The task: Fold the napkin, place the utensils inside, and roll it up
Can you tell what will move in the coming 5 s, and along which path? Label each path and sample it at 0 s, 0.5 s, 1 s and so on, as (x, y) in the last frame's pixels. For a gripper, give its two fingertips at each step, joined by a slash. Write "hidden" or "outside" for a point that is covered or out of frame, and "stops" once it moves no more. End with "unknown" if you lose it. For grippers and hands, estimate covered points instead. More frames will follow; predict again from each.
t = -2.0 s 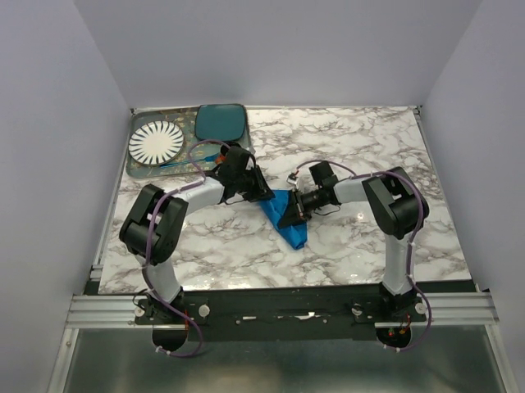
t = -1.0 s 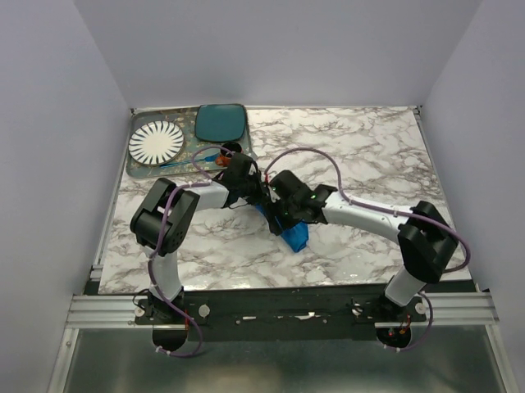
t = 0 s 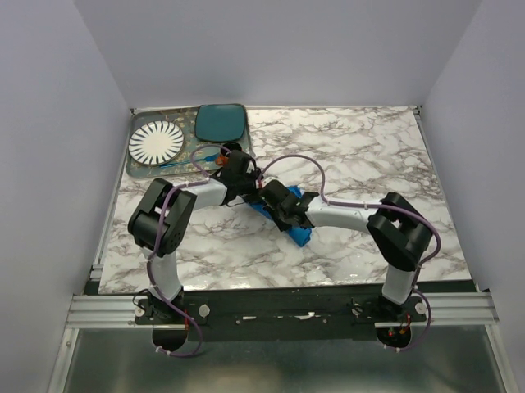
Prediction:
blue napkin: (283, 213) (282, 214) (284, 218) (284, 220) (284, 221) (283, 220) (281, 217) (280, 219) (281, 223) stops
robot's left gripper: (270, 198)/(274, 196) (260, 173)/(269, 169) (273, 198)/(276, 196) (275, 201)/(277, 199) (276, 200)/(278, 199) (276, 200)/(278, 198) (266, 191)/(274, 188) (268, 186)/(272, 184) (273, 202)/(275, 201) stops

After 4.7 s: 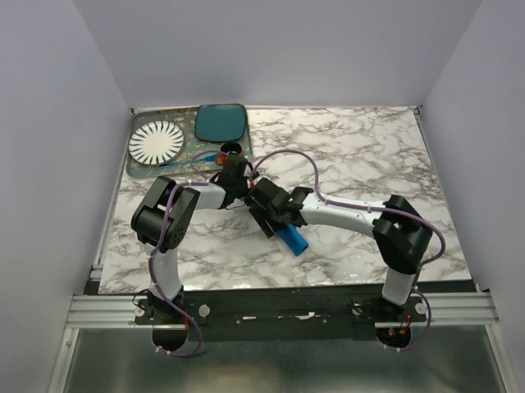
robot's left gripper: (274, 201)/(276, 200) (274, 202)/(276, 200) (266, 191)/(276, 186) (271, 192)/(277, 189) (271, 206)/(274, 204) (271, 206)/(275, 204) (271, 206)/(275, 204) (271, 206)/(275, 204) (269, 202)/(277, 198) (263, 174)/(273, 168) (266, 199)/(275, 195)
robot's right gripper: (269, 228)/(286, 216) (279, 226)/(285, 221) (278, 225)/(280, 225) (277, 230)/(279, 231) (280, 223)/(288, 223) (277, 232)/(290, 217) (277, 234)/(288, 216) (278, 233)/(288, 217) (282, 227)/(286, 223) (281, 226)/(285, 224) (283, 223)/(286, 224)

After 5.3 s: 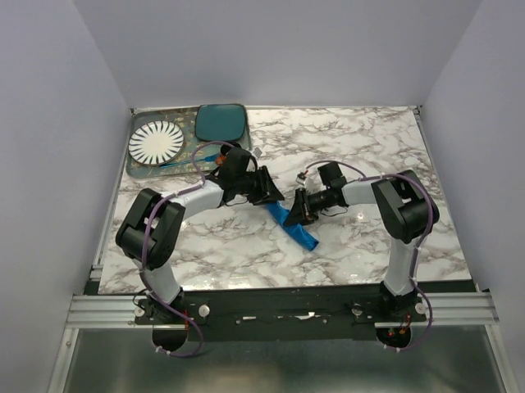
blue napkin: (291, 224) (291, 224) (292, 222) (292, 221) (293, 218) (290, 211) (290, 217) (291, 223) (291, 224) (288, 222) (283, 218)
robot's left gripper: (277, 200)/(283, 197) (278, 202)/(283, 200) (278, 202)/(283, 200) (278, 202)/(283, 200) (277, 200)/(283, 198) (272, 177)/(282, 173) (274, 181)/(281, 177) (280, 197)/(285, 195) (278, 198)/(283, 196) (279, 197)/(284, 194) (276, 194)/(285, 189)
robot's right gripper: (284, 225)/(287, 226) (287, 223)/(291, 225) (278, 219)/(294, 209) (287, 227)/(299, 211) (292, 222)/(295, 218) (289, 217)/(292, 215) (289, 224)/(290, 224) (289, 224)/(294, 225) (280, 220)/(295, 211) (283, 227)/(298, 212) (284, 223)/(293, 213)

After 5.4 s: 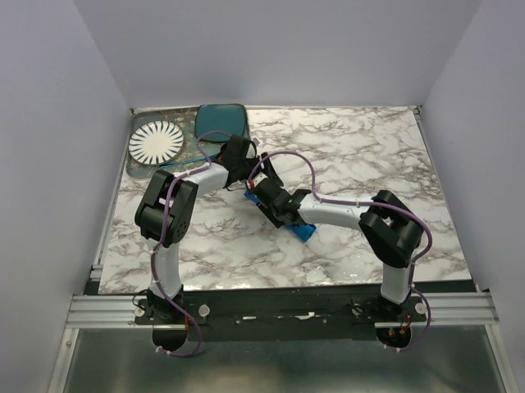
blue napkin: (280, 215) (277, 213) (275, 212) (274, 210) (274, 210) (274, 210) (274, 209) (282, 201) (290, 197) stops
robot's left gripper: (270, 189)/(282, 183) (265, 188)/(279, 180) (263, 185)/(278, 177) (263, 178)/(278, 171) (231, 148)/(248, 137) (214, 158)/(233, 148) (213, 162)/(231, 152) (215, 164)/(233, 154) (222, 165)/(239, 155) (256, 191)/(271, 183) (261, 196)/(274, 189)
robot's right gripper: (279, 218)/(287, 211) (275, 215)/(281, 209) (274, 220)/(287, 209) (280, 223)/(297, 211) (274, 219)/(289, 206) (268, 219)/(282, 205) (269, 212)/(278, 204) (276, 202)/(283, 200) (283, 198)/(289, 197) (288, 196)/(292, 196) (284, 200)/(297, 198)

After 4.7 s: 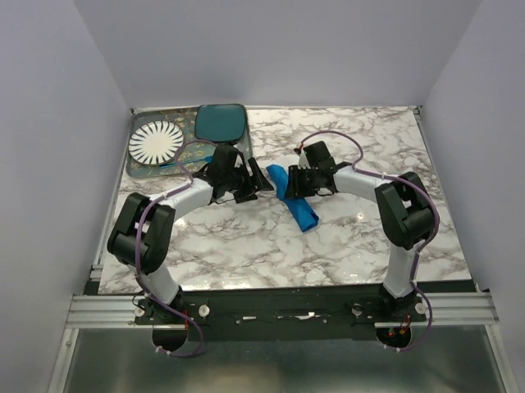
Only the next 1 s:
robot's right gripper: (286, 198)/(294, 197) (285, 203)/(300, 201) (290, 196)/(312, 190)

